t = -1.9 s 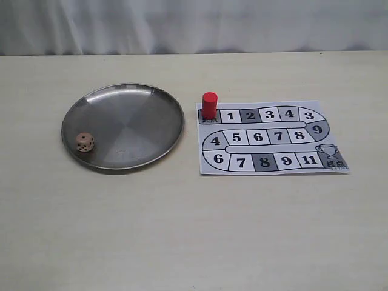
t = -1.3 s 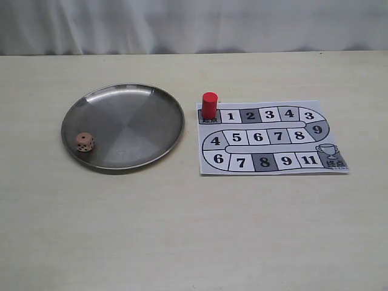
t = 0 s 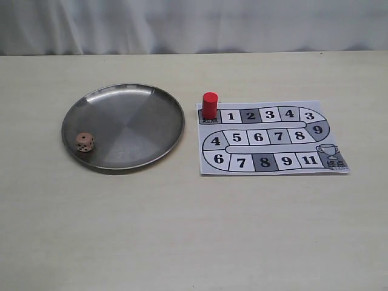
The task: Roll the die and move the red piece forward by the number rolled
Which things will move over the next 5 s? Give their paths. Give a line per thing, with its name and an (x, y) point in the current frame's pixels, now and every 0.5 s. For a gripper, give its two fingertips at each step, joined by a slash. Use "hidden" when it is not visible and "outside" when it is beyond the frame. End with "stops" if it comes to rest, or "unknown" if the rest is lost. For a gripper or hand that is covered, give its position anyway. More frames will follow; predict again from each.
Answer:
wooden die: (85, 142) (85, 142) (85, 142) (85, 142) (93, 132) (134, 77) (175, 22) (221, 72) (266, 122) (287, 130) (287, 130)
robot's right gripper: outside (368, 109)/(370, 109) (345, 78)/(348, 78) (141, 105)/(144, 104) (68, 144)/(98, 123) (79, 140)/(92, 128) (168, 25)/(185, 18) (239, 97)/(255, 93) (235, 95)/(279, 84) (244, 60)/(294, 48) (291, 74)/(294, 73)

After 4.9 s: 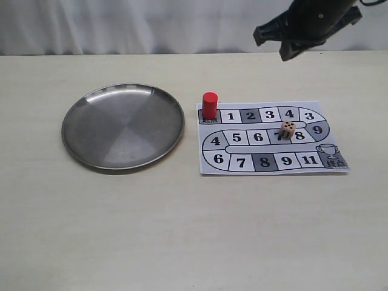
red cylindrical game piece: (210, 105) (210, 105) (210, 105) (210, 105) (210, 105) (210, 105) (211, 106) (218, 77) (226, 76) (233, 106) (237, 85)
robot's right gripper: (285, 57)/(288, 56) (293, 130)/(295, 130) (289, 146)/(291, 146) (291, 129)/(293, 129) (234, 80)/(250, 77) (199, 93)/(232, 86) (204, 105)/(219, 101) (207, 91)/(224, 87) (223, 66)/(241, 61) (225, 111)/(240, 106) (225, 106)/(241, 102)

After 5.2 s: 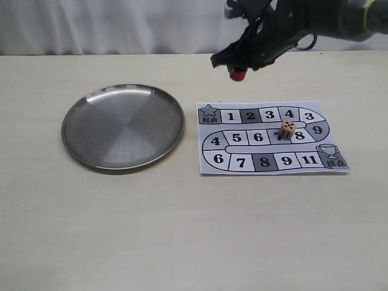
red cylindrical game piece: (239, 69) (256, 60) (253, 84) (250, 108) (280, 58) (270, 110) (273, 99) (286, 79) (298, 82) (293, 104) (295, 109)
robot's right gripper: (229, 69)/(247, 65) (246, 57)/(264, 53) (240, 110)/(256, 107) (240, 109)/(256, 106) (268, 55)/(287, 52) (259, 113)/(276, 110) (260, 113)/(276, 110) (279, 54)/(299, 49) (284, 106)/(302, 104) (282, 112)/(299, 110) (290, 77)/(308, 74)

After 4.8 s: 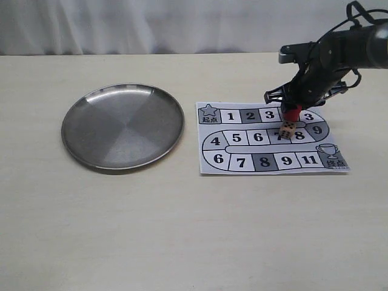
red cylindrical game piece: (293, 109) (299, 110) (305, 110) (310, 110) stops
robot's right gripper: (283, 107)/(300, 105) (310, 44)/(331, 42) (301, 112)/(319, 110) (293, 112)/(325, 111) (378, 5)/(381, 6) outside outside outside stops

